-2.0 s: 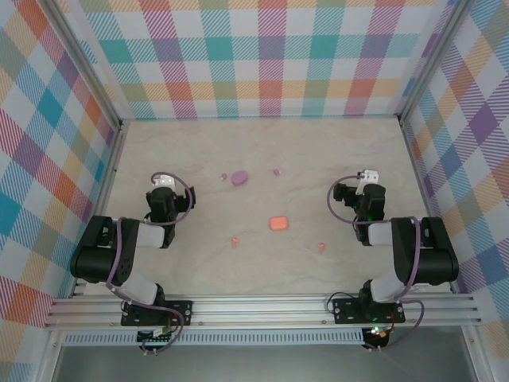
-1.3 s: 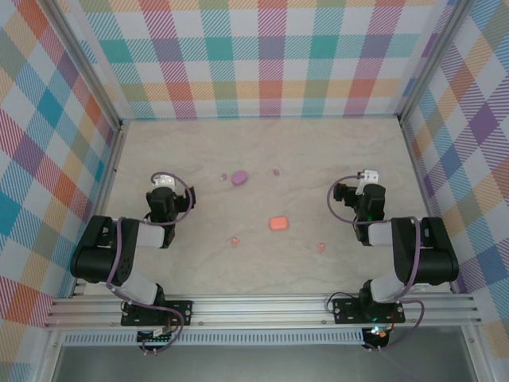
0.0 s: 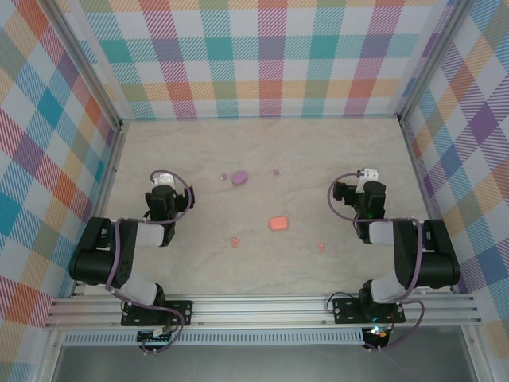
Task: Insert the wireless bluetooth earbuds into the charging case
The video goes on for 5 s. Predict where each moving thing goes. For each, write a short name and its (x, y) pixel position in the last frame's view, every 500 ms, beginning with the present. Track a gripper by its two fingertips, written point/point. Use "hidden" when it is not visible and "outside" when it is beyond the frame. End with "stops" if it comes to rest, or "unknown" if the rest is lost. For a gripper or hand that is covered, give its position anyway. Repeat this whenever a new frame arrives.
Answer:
robot's left gripper: (158, 191)/(185, 188) (158, 187)/(185, 179) (201, 211)/(224, 205) (206, 210)/(229, 206) (208, 209)/(231, 204) (211, 202)/(234, 199) (214, 199)/(235, 200) (231, 187)/(248, 199) (264, 171)/(278, 189) (281, 172)/(287, 181) (283, 175)/(285, 176)
robot's right gripper: (341, 181)/(368, 184) (345, 166)/(371, 174) (281, 218)/(308, 219) (265, 223)/(291, 219) (269, 227)/(291, 223) (269, 228)/(288, 225) (271, 223)/(287, 223) (272, 180)/(288, 186) (274, 171)/(286, 181) stops

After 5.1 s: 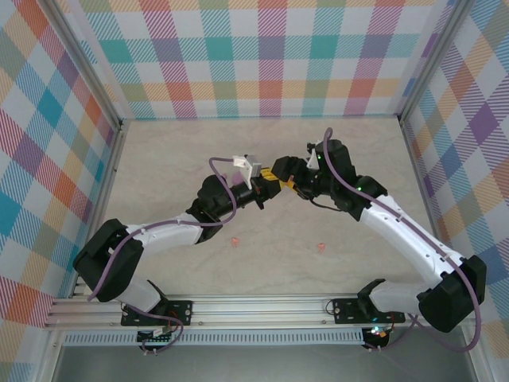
orange charging case: hidden (282, 176) (281, 174) (282, 169) hidden hidden hidden (279, 174) (273, 172) (265, 169) (259, 168)
robot's left gripper: (283, 174)/(285, 177) (283, 173)/(286, 176) (282, 173)/(285, 176) (280, 168)/(288, 179) (275, 170)/(282, 182) (284, 176)/(288, 183) (285, 177)/(288, 182) (280, 174)/(283, 178) (262, 177)/(264, 180) (256, 171)/(258, 173) (255, 168)/(257, 170)
robot's right gripper: (272, 170)/(284, 181) (273, 166)/(286, 179) (272, 168)/(282, 179) (276, 163)/(289, 170) (276, 167)/(289, 169) (276, 172)/(290, 176) (277, 171)/(290, 176) (277, 168)/(289, 172) (278, 160)/(291, 165) (270, 174)/(280, 175) (265, 173)/(275, 175)

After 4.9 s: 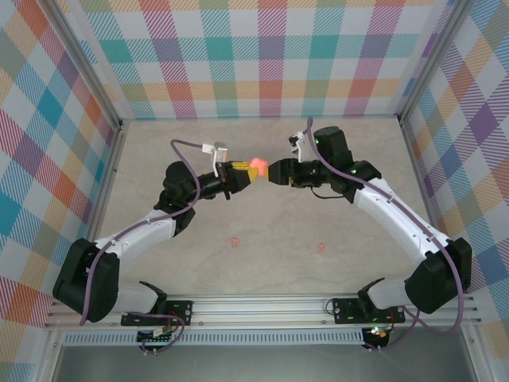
orange charging case: (259, 167) (259, 170) (256, 169) (254, 162) (255, 155) (260, 156) (264, 155) (267, 159) (268, 162) stops
robot's left gripper: (256, 168)/(257, 171) (254, 174)/(256, 177) (252, 173)/(253, 175) (250, 165)/(252, 168) (252, 159)/(253, 162) (258, 160)/(260, 162) (262, 160)/(264, 162) (266, 164)/(268, 167) (267, 166)/(269, 169) (262, 166)/(269, 176) (266, 171)/(270, 180)
robot's right gripper: (266, 174)/(275, 176) (267, 161)/(276, 163) (268, 159)/(279, 165) (263, 155)/(271, 167) (262, 154)/(267, 168) (261, 154)/(263, 165) (265, 155)/(266, 163) (269, 159)/(272, 165) (272, 161)/(274, 166) (273, 166)/(276, 169) (275, 166)/(278, 168)

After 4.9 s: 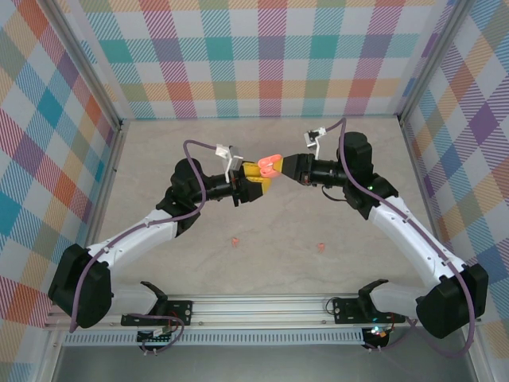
orange charging case: (270, 166) (269, 166) (268, 167) (267, 167) (262, 178) (257, 189) (254, 196) (254, 195) (254, 195) (254, 194) (254, 189)
robot's left gripper: (266, 171)/(270, 181) (268, 173)/(270, 178) (266, 171)/(270, 180) (266, 175)/(267, 178) (248, 189)/(250, 192) (246, 200)/(248, 203) (251, 202)/(252, 205) (250, 201)/(251, 204) (250, 202)/(252, 205) (250, 201)/(252, 204) (250, 195)/(252, 197)
robot's right gripper: (275, 166)/(278, 167) (275, 167)/(277, 169) (273, 169)/(276, 171) (273, 169)/(278, 173) (280, 173)/(289, 179) (315, 221)/(325, 224) (319, 245)/(328, 248) (317, 246)/(322, 248) (315, 242)/(318, 244) (309, 210)/(312, 210) (295, 188)/(297, 188)

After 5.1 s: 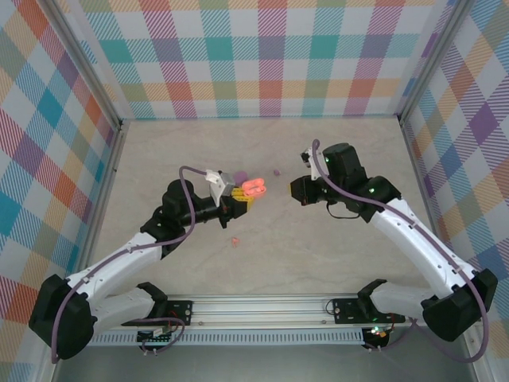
orange charging case: (254, 188) (258, 191) (257, 196) (258, 197) (261, 196) (261, 193) (262, 191) (262, 187) (262, 184) (262, 182) (259, 180)
orange earbud: hidden (272, 185) (262, 192) (261, 197) (263, 195) (264, 193) (265, 192) (264, 189) (265, 186) (266, 184) (263, 182)
robot's left gripper: (251, 195)/(252, 198) (255, 198)/(256, 201) (254, 203)/(255, 206) (256, 203)/(256, 207) (258, 203)/(259, 206) (259, 200)/(260, 204) (259, 198)/(260, 201) (259, 195)/(260, 198) (259, 190)/(260, 193) stops
robot's right gripper: (291, 188)/(293, 188) (275, 187)/(276, 185) (267, 192)/(268, 190) (264, 196)/(265, 194) (268, 193)/(269, 191) (270, 191)/(271, 189) (269, 192)/(272, 187) (266, 197)/(271, 185) (276, 171)/(288, 160) (275, 170)/(283, 174) (272, 173)/(279, 180)

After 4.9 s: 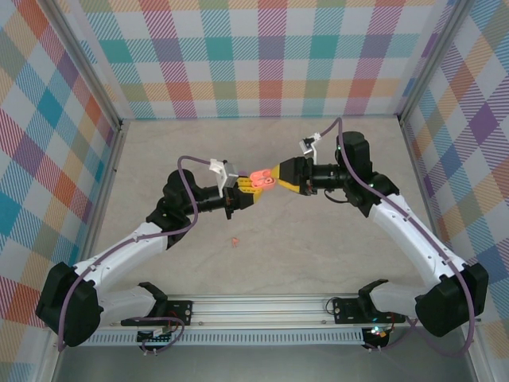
orange charging case: (262, 180) (244, 183) (219, 191) (204, 197) (201, 199) (200, 200) (199, 201) (199, 201) (202, 198) (208, 199) (227, 205)
orange earbud: (266, 181) (249, 183) (223, 191) (208, 197) (205, 199) (205, 200) (204, 201) (204, 201) (207, 198) (213, 199) (232, 205)
robot's left gripper: (260, 186)/(261, 190) (243, 189)/(245, 192) (215, 199)/(218, 201) (200, 205)/(203, 207) (198, 208)/(202, 209) (198, 208)/(201, 210) (197, 209)/(200, 211) (197, 209)/(200, 211) (202, 206)/(205, 208) (204, 207)/(207, 209) (226, 213)/(228, 216)
robot's right gripper: (272, 174)/(279, 181) (283, 170)/(290, 177) (257, 213)/(263, 215) (231, 234)/(240, 235) (234, 240)/(244, 239) (234, 241)/(244, 240) (232, 239)/(242, 238) (233, 241)/(240, 240) (234, 242)/(239, 241) (243, 234)/(248, 233) (267, 211)/(271, 211)

